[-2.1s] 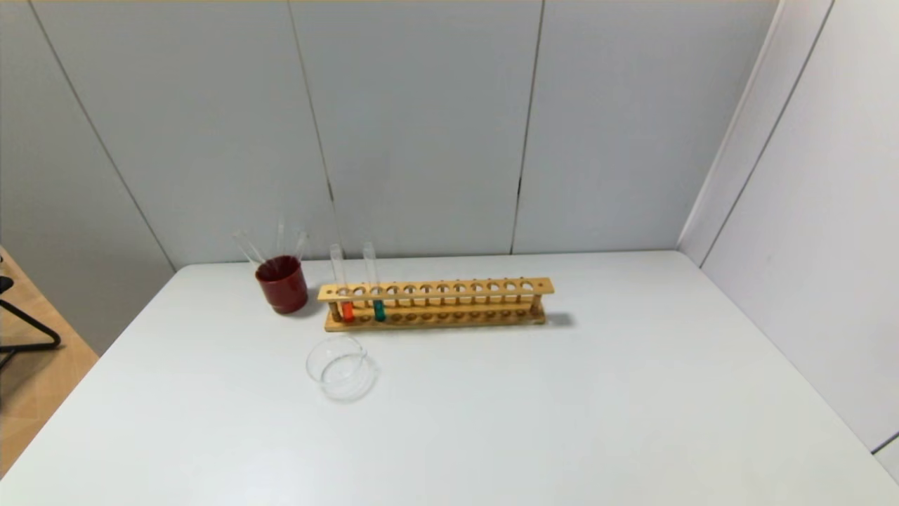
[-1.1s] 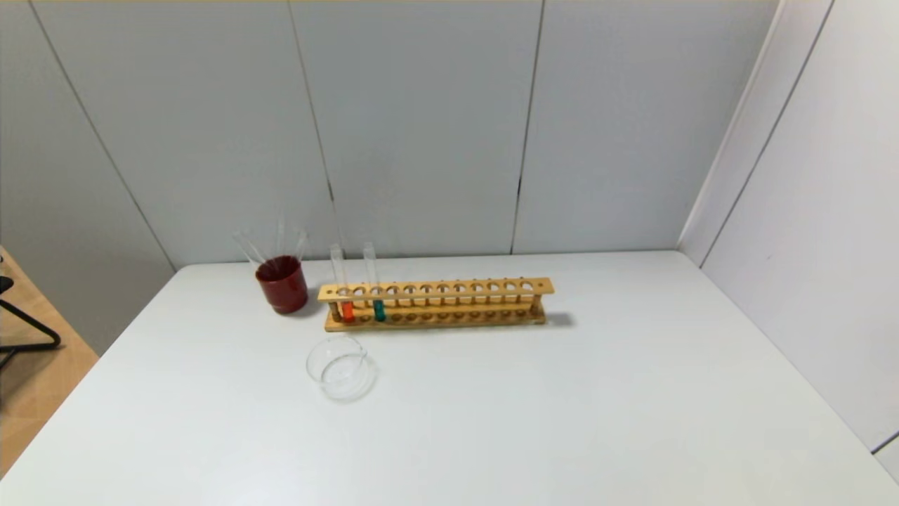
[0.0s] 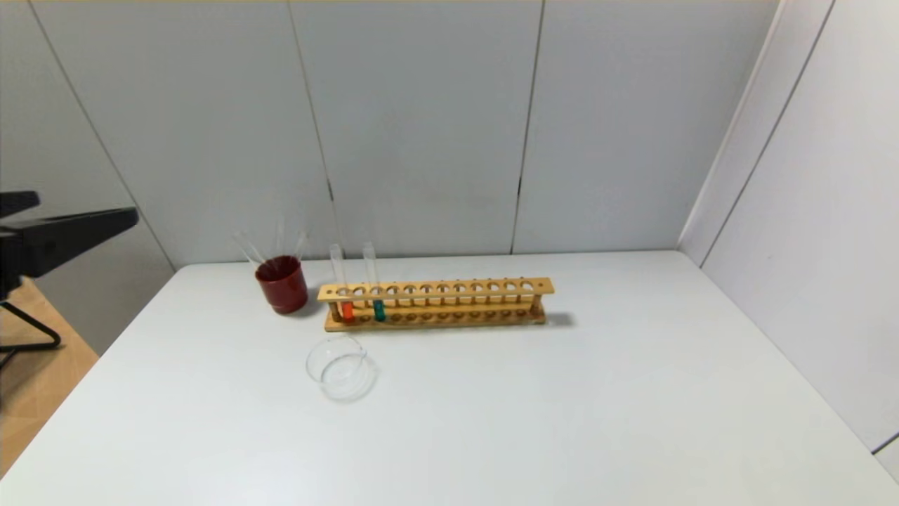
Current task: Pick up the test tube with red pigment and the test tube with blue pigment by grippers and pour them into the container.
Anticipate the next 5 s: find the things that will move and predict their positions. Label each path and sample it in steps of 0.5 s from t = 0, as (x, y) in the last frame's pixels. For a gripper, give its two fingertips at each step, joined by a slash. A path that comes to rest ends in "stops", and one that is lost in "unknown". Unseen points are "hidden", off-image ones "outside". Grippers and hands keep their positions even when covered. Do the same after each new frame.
test tube with red pigment: (341, 282) (341, 282) (341, 282) (341, 282) (341, 282) (341, 282) (341, 282) (341, 282) (340, 284) (334, 262) (318, 231)
robot's left gripper: (34, 203)/(124, 214) (171, 221)/(239, 224) (241, 237)/(297, 243) (278, 257)/(329, 264) (298, 269)/(346, 277) (305, 271)/(352, 277) (314, 272)/(360, 278) (318, 271)/(356, 276) (337, 273)/(345, 273) (331, 252)/(339, 253) (318, 215)/(327, 216)

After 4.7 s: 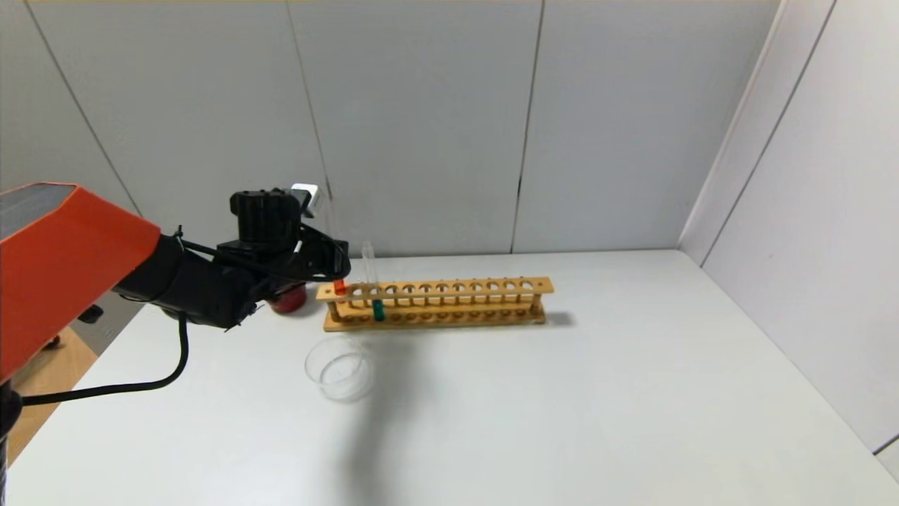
test tube with red pigment: (332, 252) (311, 221) (291, 190) (271, 165) (252, 168) (246, 189) (216, 207) (203, 209) (194, 212) (198, 221) (207, 236)
robot's left gripper: (328, 242)/(337, 243) (313, 195)/(322, 196) (290, 159)/(301, 161) (275, 155)/(286, 158) (254, 152)/(264, 157) (258, 170)/(266, 179) (231, 198)/(237, 209) (198, 201)/(200, 214) (219, 211)/(221, 225) (221, 215)/(223, 228) (229, 234)/(229, 248)

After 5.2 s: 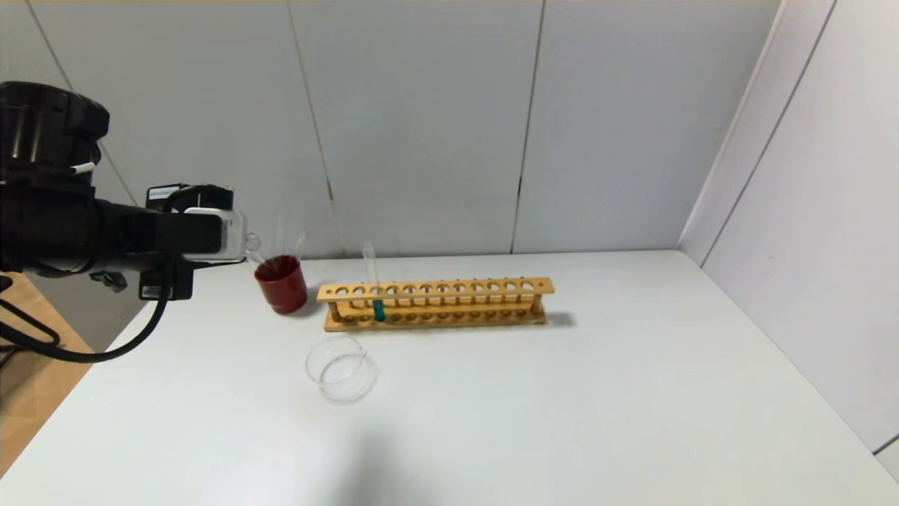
test tube with red pigment: (214, 243) (233, 248) (244, 259) (235, 260) (239, 258) (252, 264) (267, 271) (276, 277) (287, 283) (292, 288) (294, 288)
robot's left gripper: (234, 241)/(234, 254) (254, 246)/(253, 258) (263, 259)/(261, 271) (250, 258)/(248, 269) (259, 255)/(256, 266) (268, 261)/(264, 272) (281, 261)/(278, 271) (285, 272)/(281, 282) (294, 278)/(290, 288) (296, 286)/(292, 295) (300, 283)/(296, 292)

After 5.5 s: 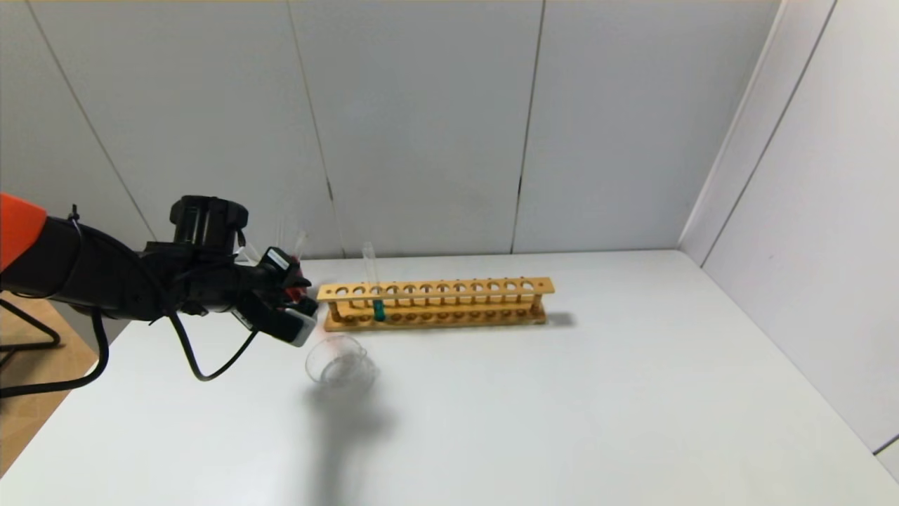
test tube with red pigment: (296, 288) (298, 287) (298, 287) (296, 276) (294, 264) (292, 252) (301, 247) (297, 238) (292, 231) (289, 222) (284, 214)
robot's left gripper: (302, 286)/(297, 294) (304, 280)/(299, 288) (304, 282)/(299, 290) (305, 275)/(300, 283) (305, 268)/(299, 275) (304, 255)/(297, 261) (313, 251)/(307, 257) (311, 238)/(304, 244) (307, 237)/(300, 243) (285, 253)/(282, 263) (275, 212)/(281, 221)

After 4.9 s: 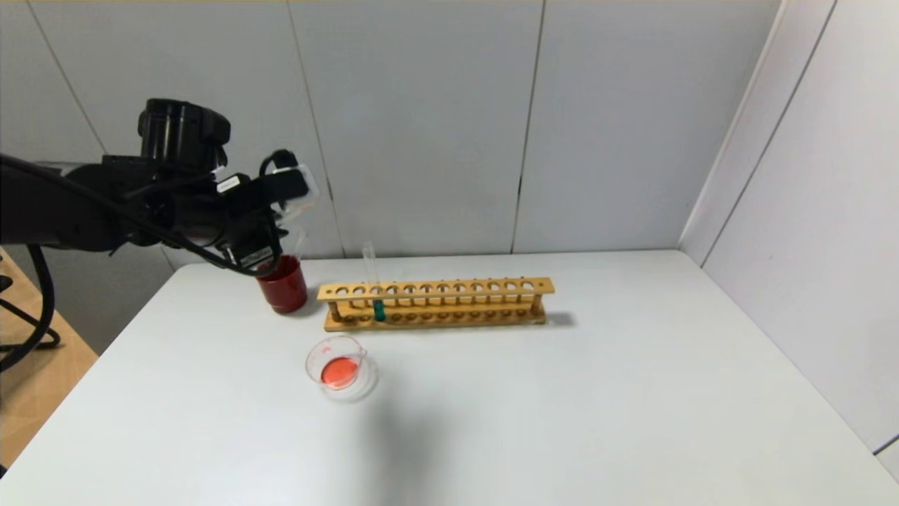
test tube with red pigment: (287, 215) (266, 205) (246, 195) (260, 211) (267, 225) (272, 235) (282, 252) (287, 259) stops
robot's left gripper: (275, 220)/(280, 230) (267, 167)/(277, 170) (241, 178)/(250, 180) (259, 196)/(267, 196) (264, 211)/(273, 211) (263, 220)/(274, 220) (244, 211)/(287, 214) (231, 183)/(286, 190) (239, 247)/(296, 262) (259, 282)/(315, 293) (296, 284)/(350, 295)

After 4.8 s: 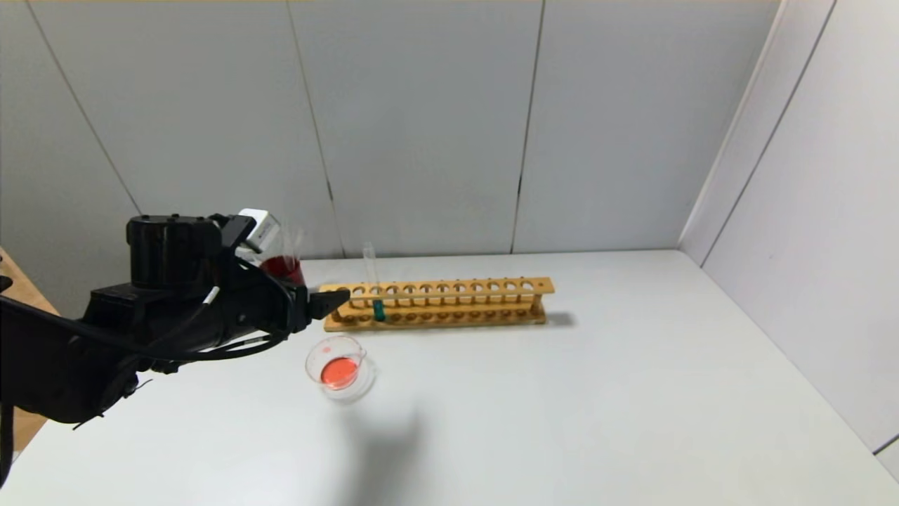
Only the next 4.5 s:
test tube with blue pigment: (374, 281) (374, 281) (374, 281) (372, 276) (366, 249) (360, 223) (341, 211) (303, 223) (265, 234) (244, 240)
robot's left gripper: (284, 282)/(339, 293) (312, 279)/(363, 290) (334, 275)/(382, 286) (358, 270)/(387, 277) (376, 271)/(384, 273) (374, 239)/(382, 242) (350, 173)/(359, 177) (290, 144)/(299, 152) (273, 188)/(281, 197) (221, 234)/(226, 245)

